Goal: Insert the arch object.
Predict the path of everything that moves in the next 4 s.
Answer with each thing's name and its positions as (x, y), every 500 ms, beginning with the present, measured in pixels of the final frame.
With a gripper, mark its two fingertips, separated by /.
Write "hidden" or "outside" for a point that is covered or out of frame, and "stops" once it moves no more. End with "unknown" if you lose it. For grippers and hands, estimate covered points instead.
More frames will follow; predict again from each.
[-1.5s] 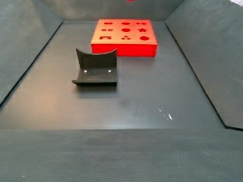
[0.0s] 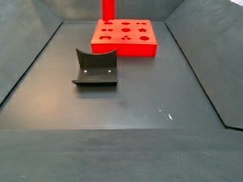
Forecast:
red arch peg: (109, 8) (105, 11) (102, 13) (101, 15) (102, 17) (103, 19) (103, 20) (104, 20) (105, 21)
robot gripper: outside outside outside outside outside (101, 2)/(102, 0) (101, 3)/(102, 1) (102, 2)/(102, 0) (104, 7)/(104, 4)

